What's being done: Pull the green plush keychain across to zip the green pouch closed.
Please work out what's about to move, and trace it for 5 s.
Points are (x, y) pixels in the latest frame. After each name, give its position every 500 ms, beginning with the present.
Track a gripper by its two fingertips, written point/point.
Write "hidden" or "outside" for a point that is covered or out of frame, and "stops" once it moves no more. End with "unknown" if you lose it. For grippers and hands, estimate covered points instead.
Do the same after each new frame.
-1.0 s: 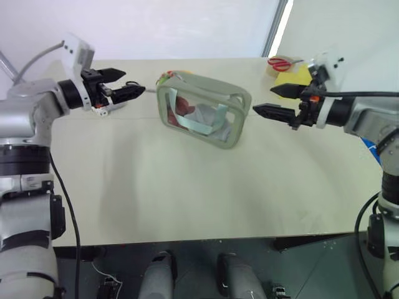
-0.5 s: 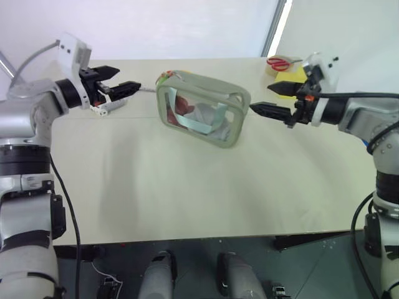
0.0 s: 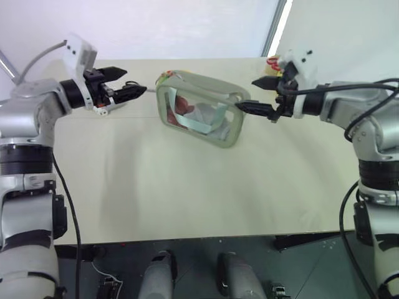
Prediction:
green pouch with clear window: (203, 109) (203, 109) (195, 108) (185, 116) (186, 124) (188, 132) stops
green plush keychain: (165, 80) (165, 80) (157, 81) (143, 91) (142, 100) (140, 109) (140, 109) (138, 106) (142, 101) (159, 93) (165, 98)
left gripper: (147, 88)/(128, 72) (158, 103)/(142, 86) (153, 107)/(137, 89) (144, 104)/(123, 87) (136, 102)/(115, 86) (128, 100)/(106, 85) (137, 104)/(117, 89) (146, 113)/(132, 102) (144, 114)/(142, 111) (156, 107)/(154, 103) (164, 121)/(156, 96)
right gripper: (234, 105)/(251, 83) (204, 111)/(218, 91) (202, 107)/(209, 99) (203, 113)/(209, 101) (211, 121)/(217, 103) (219, 130)/(225, 105) (213, 136)/(217, 123) (212, 135)/(217, 128) stops

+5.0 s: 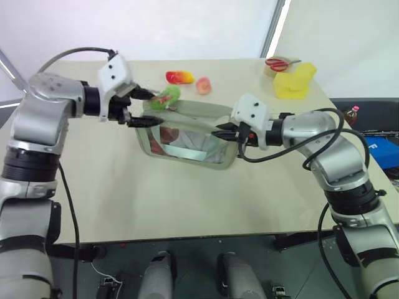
green pouch with clear window: (188, 134) (188, 134) (188, 134) (189, 134) (190, 135) (191, 135) (191, 135) (191, 135) (193, 134) (195, 134) (196, 134)
green plush keychain: (165, 98) (165, 101) (165, 101) (165, 102) (166, 104) (165, 105) (162, 106) (183, 77) (216, 98) (234, 136) (249, 158)
left gripper: (164, 121)/(156, 96) (148, 122)/(138, 94) (148, 126)/(140, 113) (149, 126)/(143, 120) (150, 128)/(145, 123) (150, 128)/(145, 124) (150, 128)/(145, 124) (151, 129)/(146, 124) (153, 129)/(148, 124) (155, 130)/(150, 125) (156, 131)/(151, 125)
right gripper: (211, 133)/(215, 126) (209, 133)/(214, 126) (208, 133)/(213, 126) (209, 135)/(213, 123) (186, 103)/(198, 90) (169, 98)/(186, 86) (164, 104)/(175, 95) (189, 73)/(193, 70) (220, 96)/(223, 92) (235, 139)/(237, 133) (247, 166)/(249, 158)

